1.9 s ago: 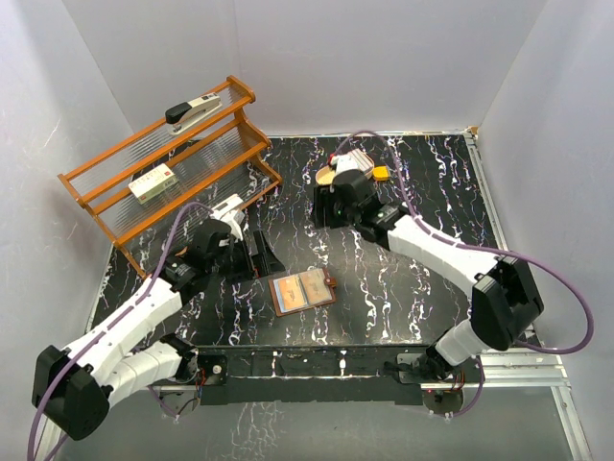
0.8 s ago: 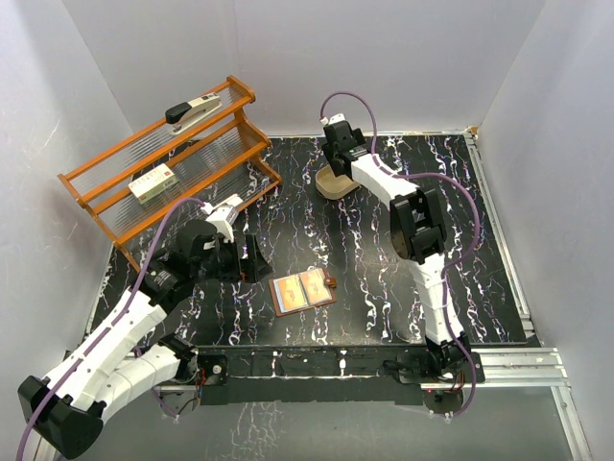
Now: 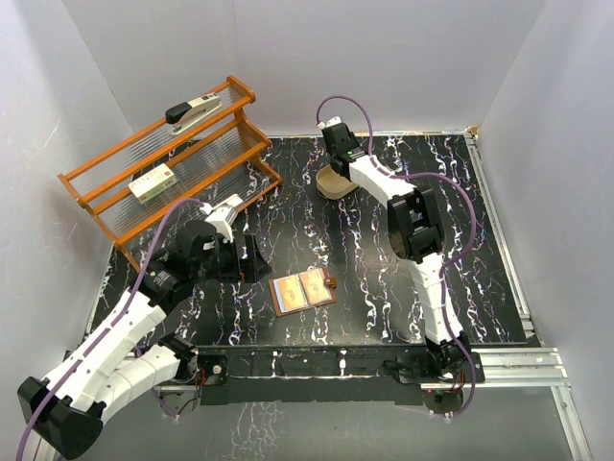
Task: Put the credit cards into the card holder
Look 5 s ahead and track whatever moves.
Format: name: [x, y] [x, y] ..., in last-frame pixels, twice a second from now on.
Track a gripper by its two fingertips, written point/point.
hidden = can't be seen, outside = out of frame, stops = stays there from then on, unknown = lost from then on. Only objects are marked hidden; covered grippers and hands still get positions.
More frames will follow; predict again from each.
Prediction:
orange credit card: hidden hidden hidden hidden [311, 239] [303, 247] [291, 259] [286, 271] [284, 283] [285, 292] [282, 293]
brown leather card holder: [302, 291] [302, 291] [302, 291] [302, 291] [302, 291] [302, 291] [302, 291] [302, 291] [302, 291] [300, 292] [287, 297]
robot's left gripper: [240, 267]/[271, 268] [240, 267]/[271, 268] [239, 267]/[270, 268] [238, 268]/[269, 266] [258, 263]/[279, 256] [283, 256]/[290, 250] [290, 251]/[290, 250] [283, 260]/[284, 260] [282, 278]/[283, 277] [280, 289]/[281, 288] [278, 290]/[279, 289]
robot's right gripper: [355, 165]/[364, 160] [356, 161]/[360, 159] [352, 164]/[354, 163] [349, 187]/[352, 186] [326, 233]/[328, 233] [309, 251]/[310, 251] [302, 257]/[303, 257] [309, 258]/[319, 259] [324, 272]/[341, 271] [317, 274]/[334, 271] [309, 297]/[321, 292]

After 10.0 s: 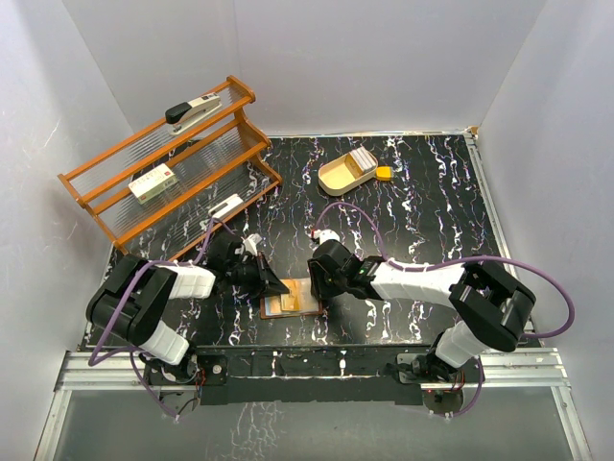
robot's left gripper: [287, 291]/[288, 291] [281, 287]/[290, 282] [274, 286]/[285, 279] [273, 290]/[285, 282] [275, 290]/[287, 282] [276, 291]/[287, 282] [276, 291]/[287, 282] [284, 296]/[296, 287] [280, 293]/[293, 284] [280, 294]/[294, 285] [285, 293]/[298, 284]
robot's right gripper: [312, 291]/[322, 288] [313, 292]/[322, 289] [313, 291]/[322, 288] [314, 293]/[327, 290] [309, 295]/[326, 289] [318, 291]/[331, 287] [326, 288]/[329, 287] stops

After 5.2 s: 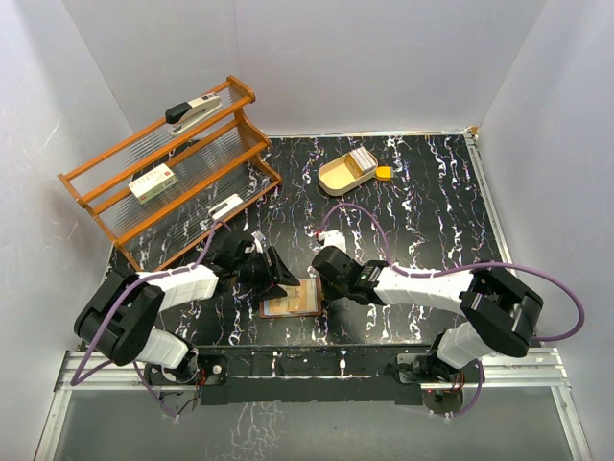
robot's left gripper: [287, 293]/[299, 284] [293, 293]/[304, 283] [293, 293]/[305, 283] [287, 293]/[301, 284] [293, 293]/[306, 283] [296, 296]/[307, 284] [282, 287]/[299, 276] [256, 299]/[278, 287] [264, 301]/[280, 289] [283, 287]/[292, 276] [287, 290]/[291, 286]
robot's right gripper: [323, 289]/[326, 288] [323, 289]/[326, 288] [323, 289]/[326, 288] [323, 289]/[326, 288] [323, 289]/[326, 288] [323, 289]/[326, 288] [324, 290]/[327, 289] [322, 292]/[325, 291] [321, 294]/[324, 293] [310, 295]/[312, 294] [314, 293]/[320, 291]

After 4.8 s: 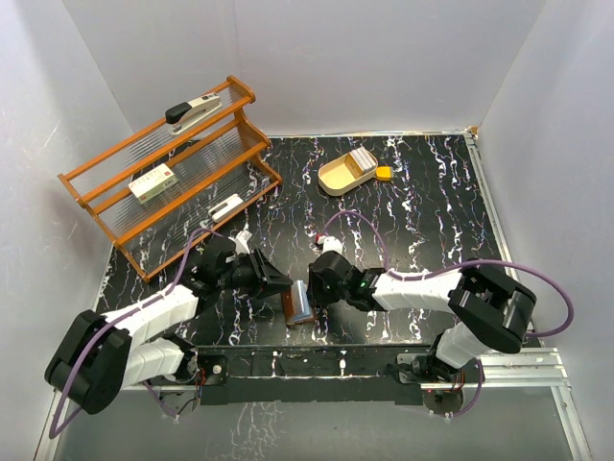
robot's left gripper: [288, 287]/[292, 282] [288, 291]/[291, 288] [289, 298]/[292, 296] [293, 297]/[296, 295] [296, 300]/[300, 298] stops

